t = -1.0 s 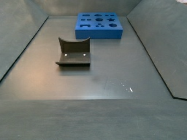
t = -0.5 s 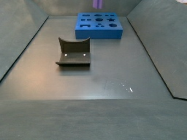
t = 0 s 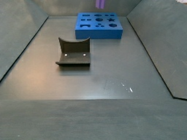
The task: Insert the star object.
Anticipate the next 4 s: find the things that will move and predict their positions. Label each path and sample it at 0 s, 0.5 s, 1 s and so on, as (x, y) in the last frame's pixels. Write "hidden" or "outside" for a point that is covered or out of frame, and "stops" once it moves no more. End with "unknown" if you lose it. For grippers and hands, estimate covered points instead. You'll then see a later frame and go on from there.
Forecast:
purple star peg: (100, 4) (101, 5) (108, 9) (112, 10) stops

